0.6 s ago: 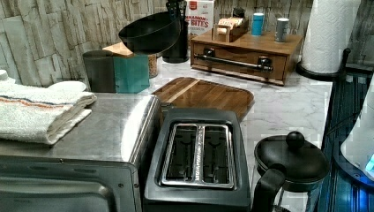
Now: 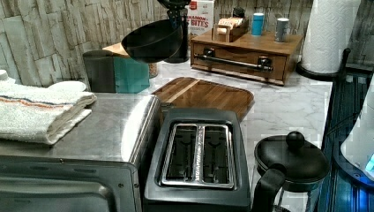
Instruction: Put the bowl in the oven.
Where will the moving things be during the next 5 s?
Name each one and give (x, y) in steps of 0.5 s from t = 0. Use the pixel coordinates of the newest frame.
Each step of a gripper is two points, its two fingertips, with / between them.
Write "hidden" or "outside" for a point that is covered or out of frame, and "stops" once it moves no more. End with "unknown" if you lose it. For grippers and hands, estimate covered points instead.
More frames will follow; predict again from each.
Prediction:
black bowl: (152, 42) (138, 57) (124, 72) hidden hidden hidden hidden hidden hidden hidden hidden
robot gripper: (174, 28)/(178, 27) (158, 45)/(161, 44) (141, 62)/(145, 61) (126, 81)/(129, 81) (112, 102)/(115, 102) (100, 120)/(103, 121) (95, 124)/(98, 125) (91, 120)/(113, 128) (87, 110)/(112, 119) (83, 76)/(109, 86) (79, 53)/(104, 64)

